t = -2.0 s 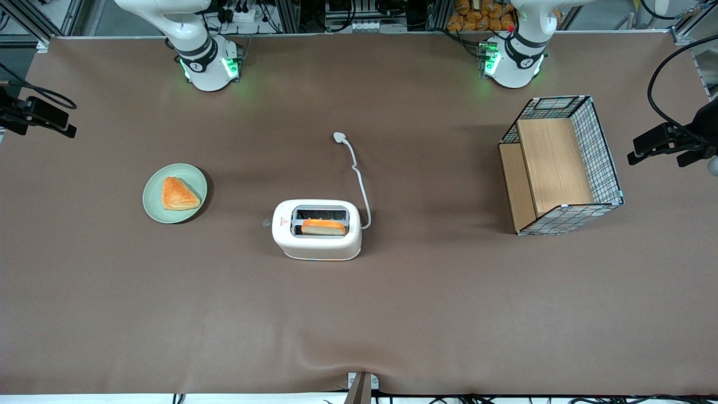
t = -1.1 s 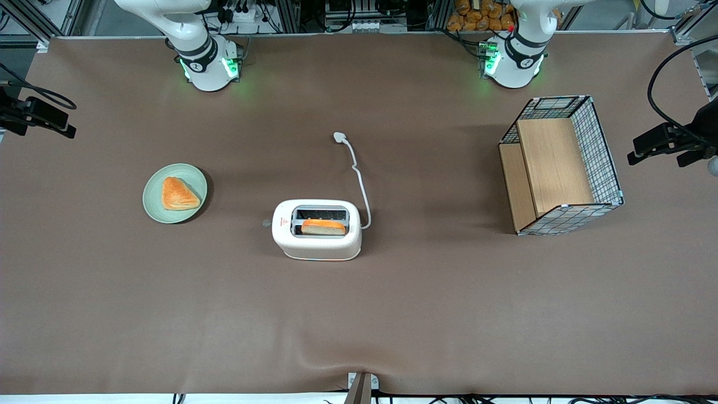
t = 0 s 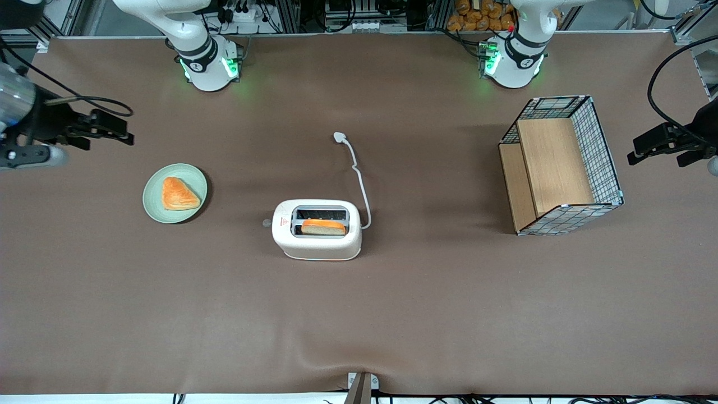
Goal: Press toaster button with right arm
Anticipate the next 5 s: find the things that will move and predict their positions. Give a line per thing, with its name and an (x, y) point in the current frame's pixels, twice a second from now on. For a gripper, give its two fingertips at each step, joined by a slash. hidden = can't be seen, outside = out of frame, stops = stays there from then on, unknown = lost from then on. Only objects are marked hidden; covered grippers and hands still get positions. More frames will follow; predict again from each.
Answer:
gripper: (91, 146)/(131, 141) (123, 160)/(160, 154) (145, 170)/(179, 164) (171, 178)/(204, 172) (202, 186)/(231, 181) (238, 197)/(251, 195) (250, 202)/(250, 202) (255, 208)/(256, 208) (262, 217)/(263, 217) stops

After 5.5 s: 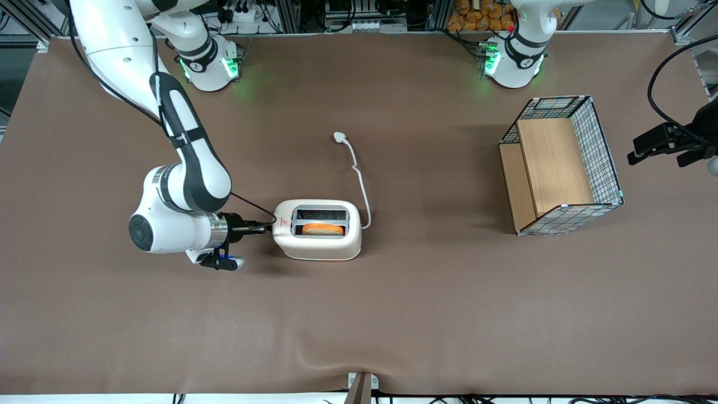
gripper: (268, 226)/(268, 226) (269, 226)/(269, 226) (269, 227)/(269, 227) (269, 227)/(269, 227) (268, 230)/(269, 230) (249, 239)/(256, 240) (206, 241)/(230, 242) (158, 231)/(187, 228) (117, 208)/(151, 203) (77, 175)/(115, 171) (62, 141)/(102, 140)

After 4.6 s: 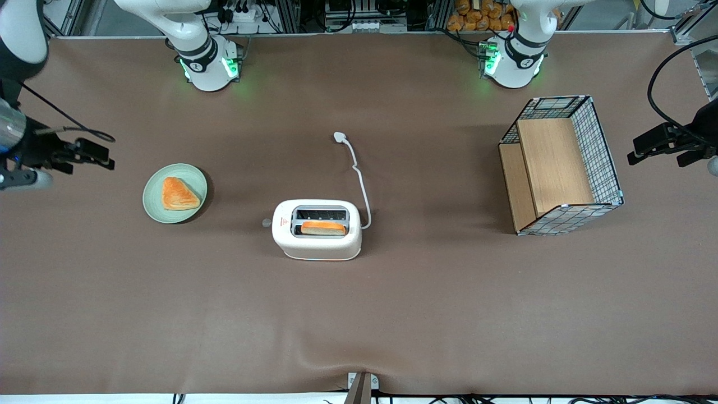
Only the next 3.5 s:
gripper: (73, 169)/(111, 165) (60, 137)/(99, 137) (33, 128)/(76, 132) (32, 136)/(76, 140) stops

